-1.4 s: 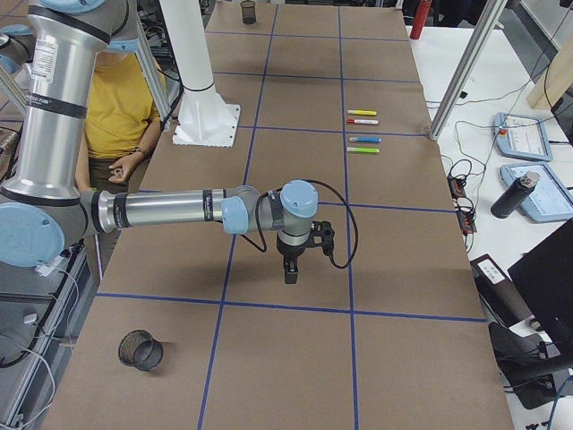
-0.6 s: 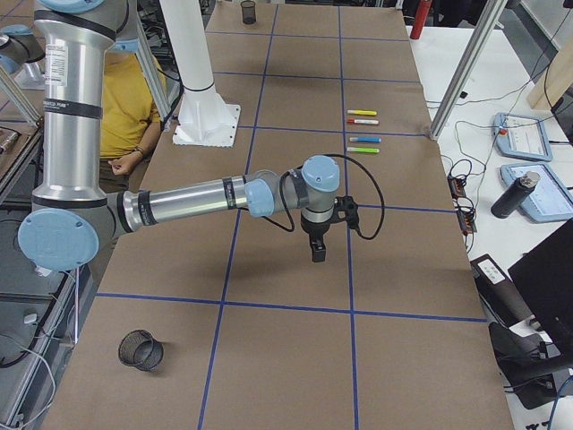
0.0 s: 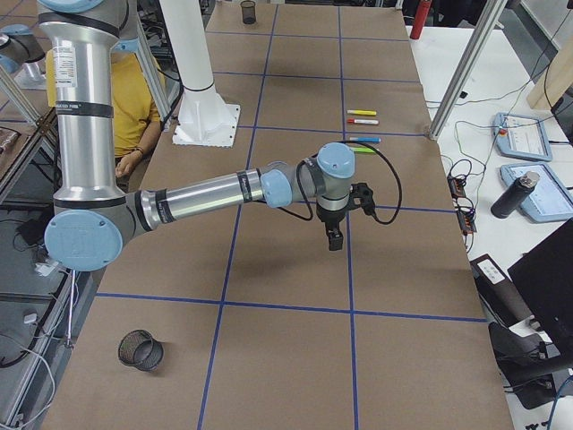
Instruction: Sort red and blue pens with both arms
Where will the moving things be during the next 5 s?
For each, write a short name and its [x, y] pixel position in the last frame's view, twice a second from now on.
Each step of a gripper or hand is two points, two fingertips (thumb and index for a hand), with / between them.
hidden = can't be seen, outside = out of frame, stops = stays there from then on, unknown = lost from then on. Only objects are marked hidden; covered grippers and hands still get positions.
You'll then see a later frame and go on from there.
reacher stick with green handle: [73, 273] [84, 262] [95, 252] [100, 246] stops
robot's left gripper: outside/[342, 4] [360, 23]/[352, 28] [358, 56]/[350, 61] [360, 84]/[356, 92] [354, 108]/[351, 119] [352, 115]/[350, 123] [352, 118]/[351, 124] stops
robot's right gripper: [330, 220]/[338, 246] [337, 212]/[344, 238] [339, 206]/[346, 230] stops

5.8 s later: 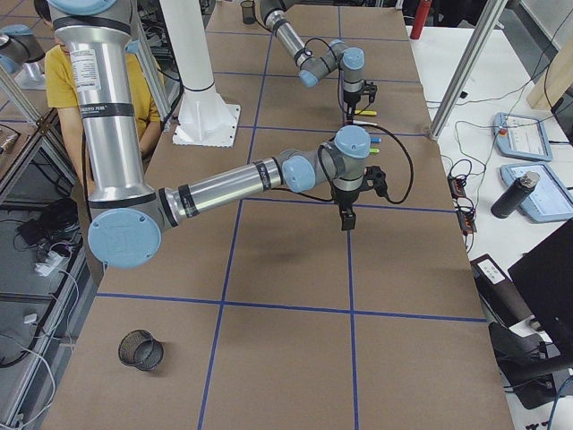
white pen with red cap: [363, 121] [363, 121] [364, 120] [365, 119] [361, 87] hidden hidden hidden hidden hidden hidden
robot's left gripper: [350, 122]/[350, 125] [350, 122]/[350, 125] [351, 122]/[350, 124] [353, 115]/[352, 117] [348, 88]/[347, 90] [345, 34]/[343, 36] outside outside outside outside outside

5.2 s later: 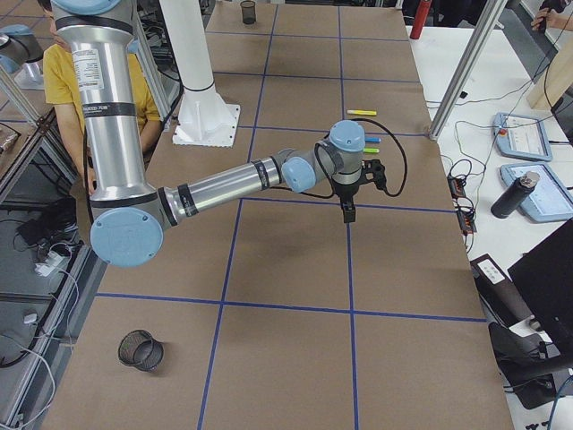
reacher stick with green handle: hidden hidden [99, 244] [101, 244] [104, 244] [104, 244] [101, 244] [98, 244] [95, 246] [92, 248] [88, 250]
hand on the right: outside outside outside outside outside outside outside outside outside [109, 83]/[102, 76] [114, 112]/[110, 110]
robot's left gripper: outside [237, 0]/outside [236, 1]/[239, 1] outside outside outside outside outside outside stops
robot's right gripper: [341, 198]/[347, 221] [343, 197]/[349, 221] [343, 197]/[350, 220] [343, 198]/[350, 221] [343, 200]/[350, 223] [343, 202]/[350, 225] [343, 203]/[348, 226] [343, 189]/[347, 212] [343, 156]/[343, 177] [351, 133]/[348, 150] [362, 120]/[360, 134]

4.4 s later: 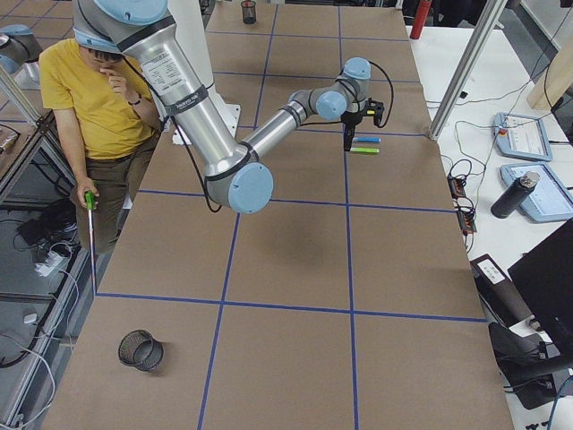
blue pen: [365, 140] [365, 140] [365, 140] [365, 140] [365, 140] [365, 140] [365, 140] [365, 139] [365, 138] [366, 134] [368, 124]
reacher stick with green handle: [92, 248] [89, 250] [85, 251] [82, 253] [80, 254] [80, 254] [79, 256] [75, 257] [71, 256] stops
hand on the left: [98, 194]/[91, 208] [95, 194]/[92, 207] [92, 194]/[92, 205] [90, 194]/[92, 204] [92, 195]/[94, 204] [95, 195]/[98, 203] [96, 195]/[100, 203] [96, 193]/[100, 201] stops
hand on the right: [108, 78]/[100, 70] [113, 107]/[108, 104] [118, 136]/[116, 139] [123, 166]/[124, 173] [123, 167]/[124, 174] [123, 167]/[124, 174] [123, 167]/[124, 174] [122, 167]/[124, 175] [121, 169]/[124, 176] [119, 170]/[122, 176] [116, 170]/[120, 176]
robot's right gripper: [348, 136]/[346, 153] [361, 122]/[359, 136] [361, 122]/[359, 135] [358, 127]/[357, 137] [355, 133]/[354, 138] [352, 135]/[352, 140] [351, 137]/[350, 143] [350, 138]/[350, 143] [349, 139]/[349, 143] [351, 135]/[351, 138] [354, 123]/[354, 125]

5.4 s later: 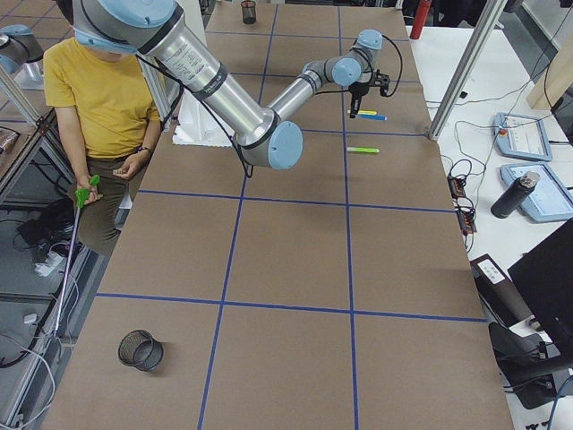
blue pen: [369, 116] [364, 134] [365, 171] [352, 212] [296, 266] [247, 304] [212, 308] [178, 312] [169, 310] [166, 307] [153, 311]
reacher stick with green handle: [70, 256] [74, 255] [79, 256] stops
robot's right gripper: [352, 115]/[352, 118] [345, 131]/[345, 134] [343, 163]/[344, 166] [337, 219]/[339, 223] [295, 271]/[296, 277] [228, 297]/[226, 304] [188, 296]/[184, 301] [175, 285]/[171, 287] [170, 276]/[167, 276] [170, 281]/[168, 279] [167, 280]/[165, 278]

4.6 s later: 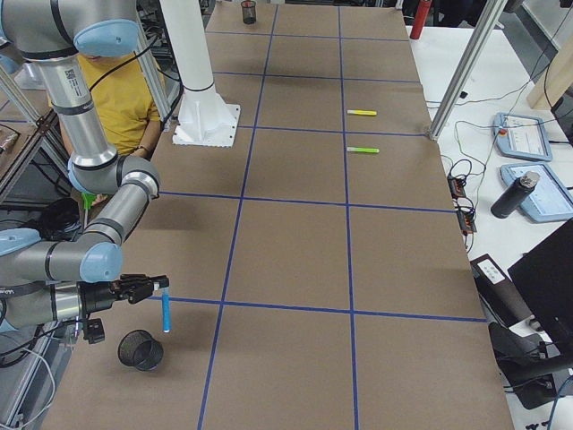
blue pen: [166, 306] [151, 311] [138, 317] [133, 325] [130, 333] [135, 339] [140, 344] stops
robot's right gripper: [170, 281]/[168, 279] [165, 281]/[163, 279] [145, 288]/[142, 287] [134, 297]/[130, 296] [136, 304]/[132, 303] [138, 305]/[134, 304] [141, 307]/[133, 305] [139, 317]/[119, 315] [134, 341]/[108, 346] [160, 348]/[126, 369] [215, 326]/[187, 360]

